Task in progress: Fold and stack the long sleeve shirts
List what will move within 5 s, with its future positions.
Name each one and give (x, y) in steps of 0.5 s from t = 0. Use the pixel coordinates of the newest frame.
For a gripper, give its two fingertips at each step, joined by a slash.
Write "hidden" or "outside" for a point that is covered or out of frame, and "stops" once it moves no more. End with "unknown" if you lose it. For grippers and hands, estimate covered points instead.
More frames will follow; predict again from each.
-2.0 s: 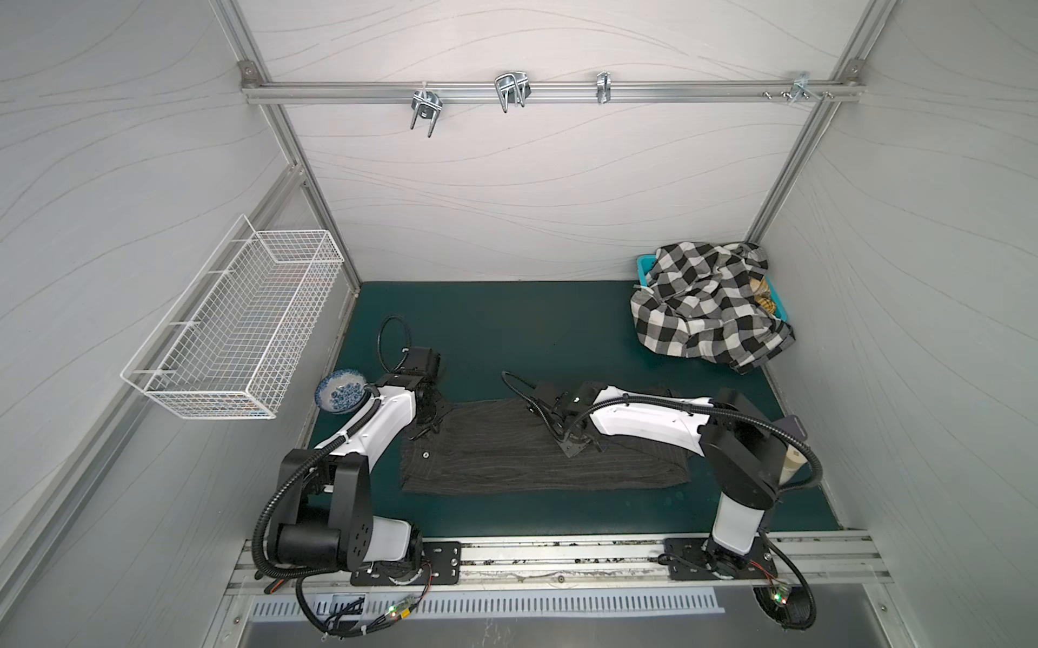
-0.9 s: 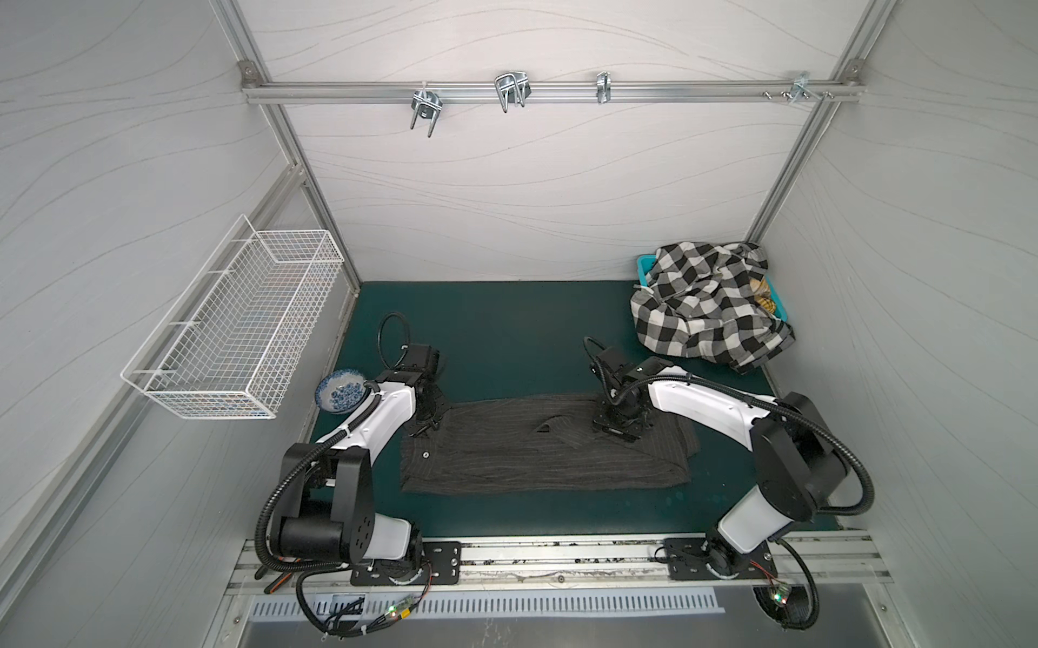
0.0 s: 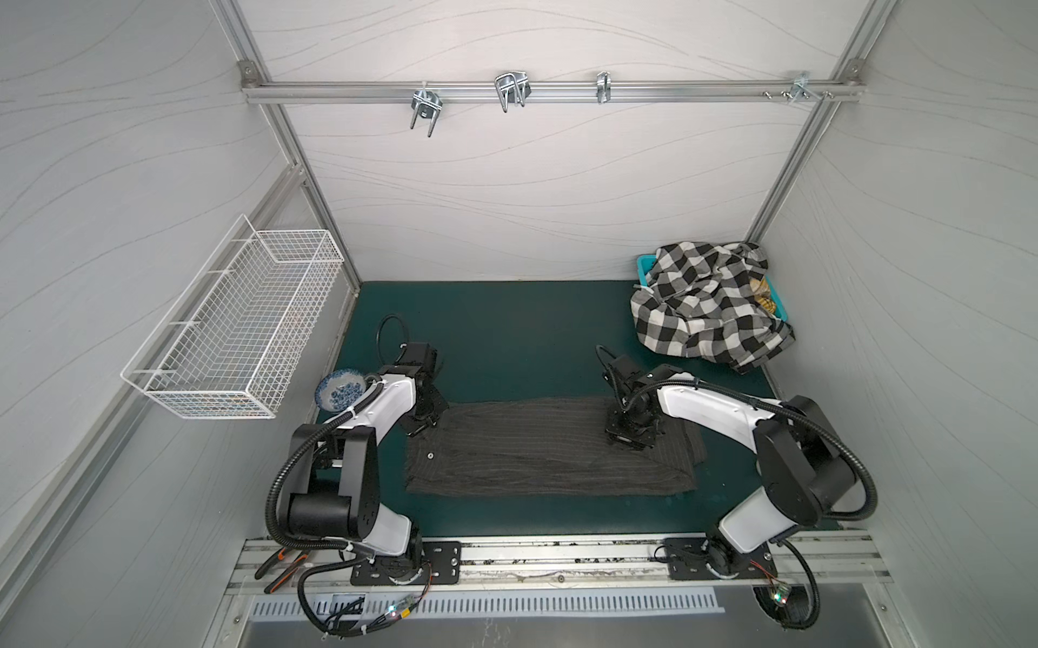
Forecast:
dark grey pinstriped shirt: (555, 447) (555, 447) (537, 434) (547, 402) (556, 395) stops
left gripper: (410, 436)/(436, 424) (425, 429)/(450, 414) (417, 434)/(441, 417) (462, 448)/(483, 432) (494, 444)/(513, 430) (512, 450)/(529, 440) (496, 456)/(515, 442) (488, 475)/(508, 460) (503, 484)/(517, 471) (515, 481)/(521, 476) (518, 481)/(522, 477)
right gripper: (613, 441)/(637, 449) (634, 465)/(658, 472) (617, 430)/(639, 436) (604, 387)/(631, 393) (584, 405)/(609, 409) (575, 405)/(601, 408) (595, 428)/(611, 416) (598, 463)/(611, 445) (596, 476)/(609, 462) (600, 481)/(604, 474) (603, 482)/(607, 477)

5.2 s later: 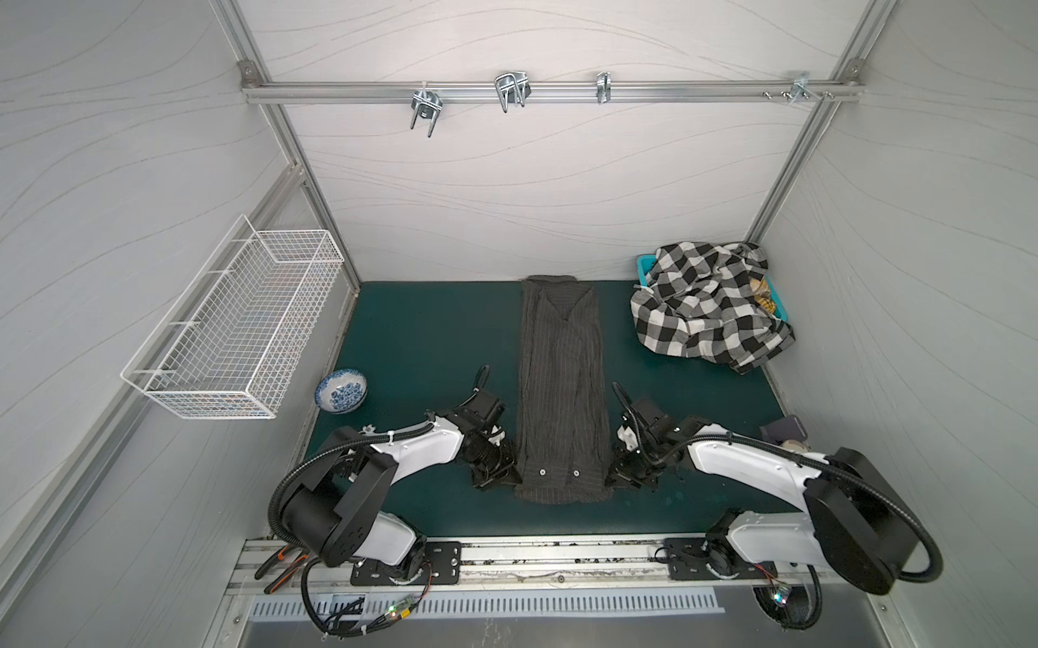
dark grey pinstriped shirt: (563, 394) (563, 416) (561, 373) (560, 352) (560, 339) (560, 339) (557, 362) (551, 405) (551, 405) (552, 403) (555, 392)
left gripper: (519, 481)/(522, 478) (516, 507)/(519, 504) (522, 421)/(525, 416) (515, 354)/(523, 345) (518, 339)/(533, 324) (526, 363)/(538, 354) (524, 392)/(530, 388) (512, 418)/(521, 412) (499, 406)/(511, 394) (508, 394)/(513, 389) (513, 374)/(516, 371)
right gripper: (605, 483)/(608, 478) (615, 504)/(618, 499) (613, 428)/(616, 423) (603, 352)/(598, 342) (599, 342)/(593, 326) (588, 365)/(595, 356) (581, 396)/(586, 390) (581, 426)/(587, 420) (580, 413)/(590, 403) (586, 407)/(589, 402) (593, 382)/(596, 377)

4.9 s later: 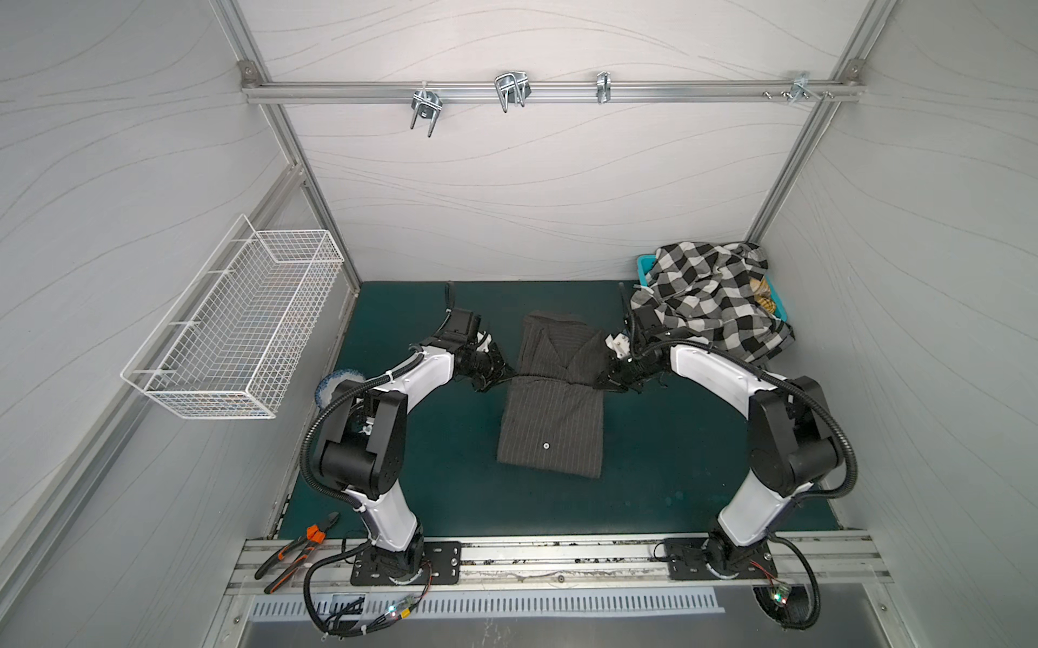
dark grey pinstriped shirt: (555, 397) (558, 374) (558, 373) (558, 373) (558, 373) (559, 373) (560, 373) (562, 379) (558, 405) (556, 412) (555, 416)
left gripper: (511, 376)/(514, 373) (521, 366)/(525, 363) (485, 394)/(508, 371) (494, 421)/(513, 399) (499, 428)/(516, 410) (500, 425)/(515, 412) (504, 424)/(516, 416) (514, 433)/(519, 430) (513, 469)/(518, 466) (510, 476)/(515, 473) (508, 480)/(513, 477)
right gripper: (594, 384)/(597, 379) (589, 376)/(594, 371) (602, 399)/(615, 376) (591, 422)/(609, 426) (581, 428)/(601, 441) (581, 431)/(599, 442) (584, 435)/(598, 444) (594, 443)/(602, 448) (601, 461)/(620, 475) (598, 482)/(614, 493) (595, 493)/(609, 503)

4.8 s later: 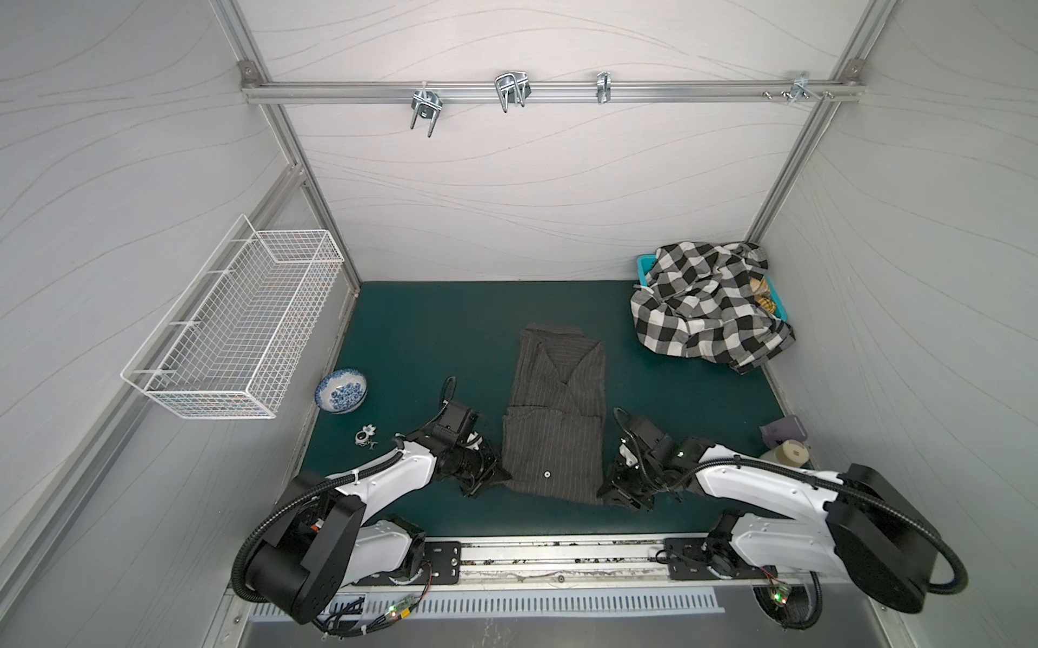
dark grey pinstriped shirt: (555, 416) (555, 416) (555, 418) (553, 422) (552, 425) (554, 397) (555, 382) (555, 382) (555, 382) (556, 382) (553, 393)
left gripper: (508, 480)/(513, 476) (508, 481)/(513, 478) (508, 481)/(513, 478) (508, 478)/(513, 474) (508, 475)/(513, 471) (498, 374)/(514, 359) (492, 349)/(512, 328) (506, 350)/(525, 334) (514, 351)/(529, 340) (524, 356)/(529, 352) (513, 378)/(518, 373)
right gripper: (597, 494)/(610, 504) (592, 491)/(607, 502) (592, 494)/(597, 497) (599, 480)/(604, 484) (605, 466)/(610, 471) (591, 359)/(607, 373) (591, 334)/(610, 351) (590, 356)/(608, 368) (583, 354)/(599, 362) (579, 356)/(584, 360) (569, 358)/(574, 362)

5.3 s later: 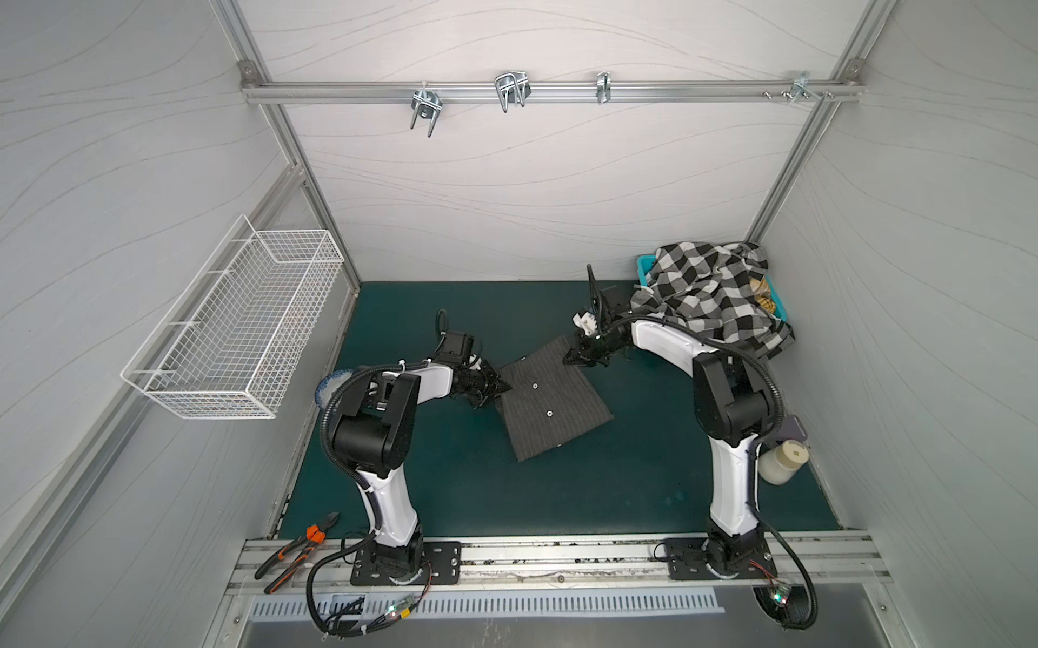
dark grey pinstriped shirt: (551, 400) (548, 400) (547, 390) (541, 393) (535, 395) (534, 395) (547, 407) (549, 409) (551, 411) (549, 419) (544, 431)
left gripper: (506, 390)/(511, 386) (496, 387)/(509, 371) (508, 369)/(516, 361) (496, 369)/(507, 357) (485, 369)/(498, 353) (488, 373)/(496, 368) (513, 376)/(519, 371) (512, 397)/(518, 393) (511, 419)/(518, 414) (505, 437)/(512, 432) (499, 438)/(509, 430)
right gripper: (563, 360)/(568, 363) (569, 364)/(590, 374) (581, 382)/(589, 386) (571, 375)/(583, 379) (561, 368)/(577, 373) (553, 377)/(563, 379) (576, 366)/(595, 374) (577, 377)/(592, 383) (578, 388)/(588, 392) (575, 404)/(583, 406) (575, 415)/(587, 419)

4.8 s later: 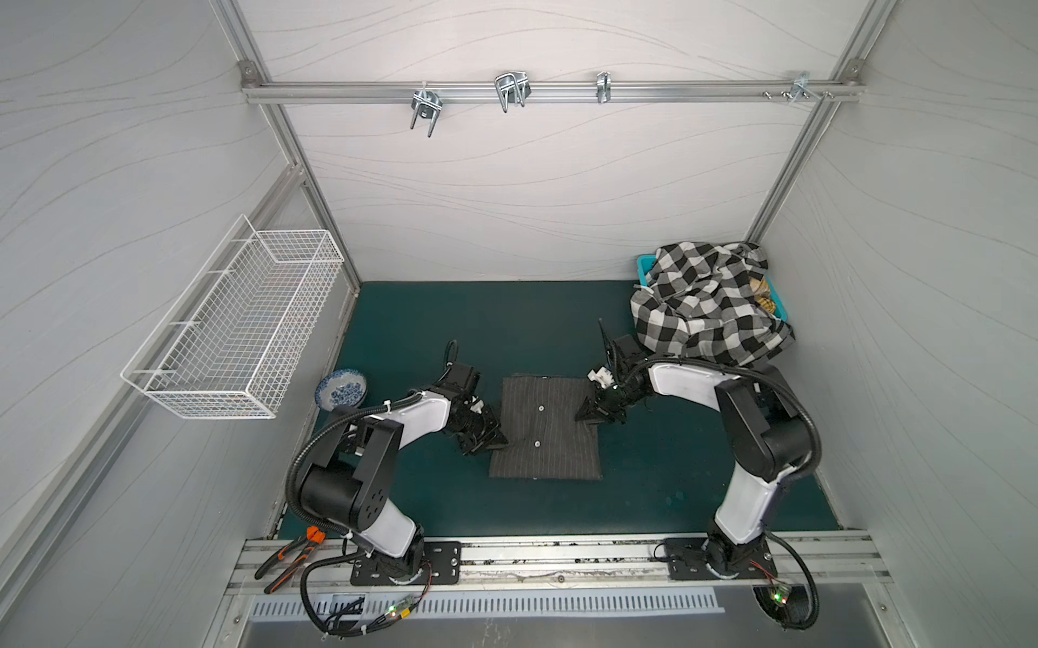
left gripper: (501, 446)/(508, 441) (495, 426)/(511, 413) (497, 431)/(509, 421) (499, 432)/(508, 424) (500, 431)/(508, 424) (501, 431)/(509, 424) (491, 429)/(506, 418) (493, 431)/(505, 422) (497, 434)/(512, 423) (517, 440)/(536, 432) (527, 446)/(546, 437)
right gripper: (574, 418)/(582, 420) (576, 410)/(595, 418) (573, 416)/(593, 419) (574, 419)/(592, 419) (574, 422)/(587, 423) (566, 418)/(581, 426) (584, 399)/(602, 402) (579, 424)/(597, 422) (579, 427)/(597, 427) (588, 448)/(606, 447) (588, 447)/(606, 447)

